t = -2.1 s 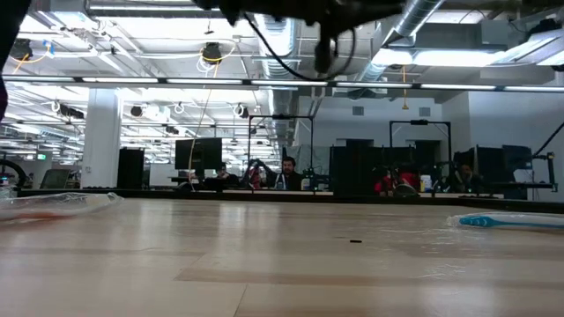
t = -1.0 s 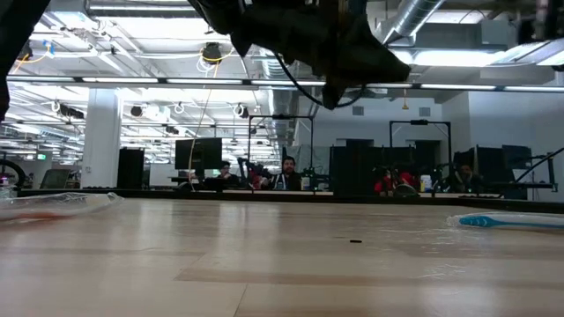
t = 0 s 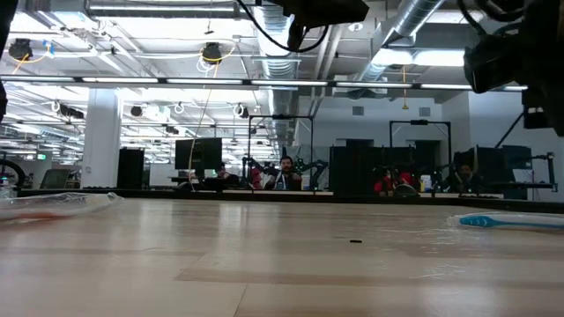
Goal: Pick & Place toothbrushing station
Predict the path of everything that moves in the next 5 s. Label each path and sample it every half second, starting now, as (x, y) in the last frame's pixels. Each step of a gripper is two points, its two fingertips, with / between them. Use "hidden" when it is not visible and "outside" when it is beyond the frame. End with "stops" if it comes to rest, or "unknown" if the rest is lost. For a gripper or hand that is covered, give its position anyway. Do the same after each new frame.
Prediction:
blue toothbrush in clear wrapper: (529, 221) (529, 221) (529, 221) (529, 221) (529, 221) (529, 221) (530, 220) (529, 204) (470, 137) (423, 94) (407, 79)
robot's left gripper: (365, 14)/(367, 10) (363, 21)/(365, 16) (358, 31)/(360, 27) (358, 32)/(359, 28) (358, 32)/(359, 28) (358, 32)/(359, 28) (358, 32)/(359, 28) (352, 41)/(354, 37) (335, 65)/(337, 61) (336, 62)/(340, 46) (335, 67)/(339, 50)
robot's right gripper: outside outside outside outside outside outside outside outside (515, 141)/(514, 142) (446, 100)/(446, 101) (410, 72)/(410, 73)

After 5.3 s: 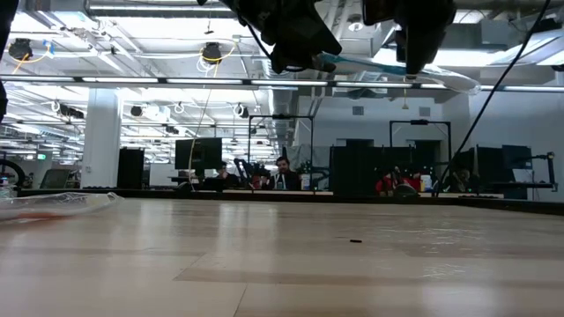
robot's left gripper: (334, 69)/(339, 53) (335, 68)/(339, 56) (337, 69)/(339, 62) (339, 66)/(340, 61) (339, 64)/(339, 62) (338, 63)/(339, 62) (347, 43)/(348, 41) outside outside outside outside
robot's right gripper: (413, 74)/(413, 75) (412, 75)/(412, 76) (411, 75)/(411, 75) (411, 75)/(411, 76) (409, 74)/(408, 77) (368, 5)/(365, 29) outside outside outside outside outside

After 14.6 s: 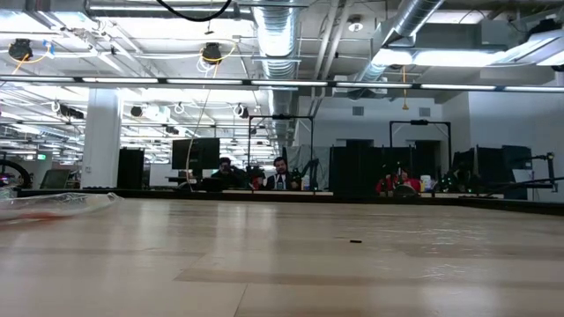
robot's right gripper: outside outside outside outside outside outside outside outside outside outside (469, 4)/(469, 4)

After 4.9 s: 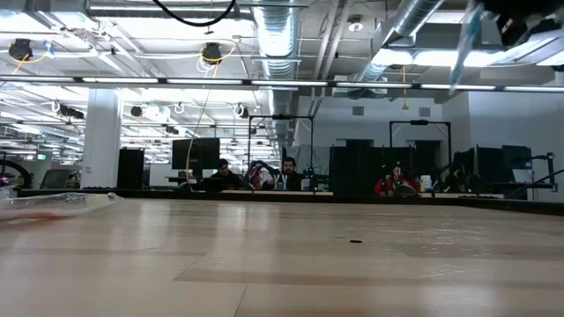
blue toothbrush in clear wrapper: (468, 31) (438, 33) (441, 27) hidden hidden hidden hidden hidden hidden hidden hidden
robot's right gripper: outside (445, 1)/(445, 2) outside outside outside outside outside outside outside outside outside

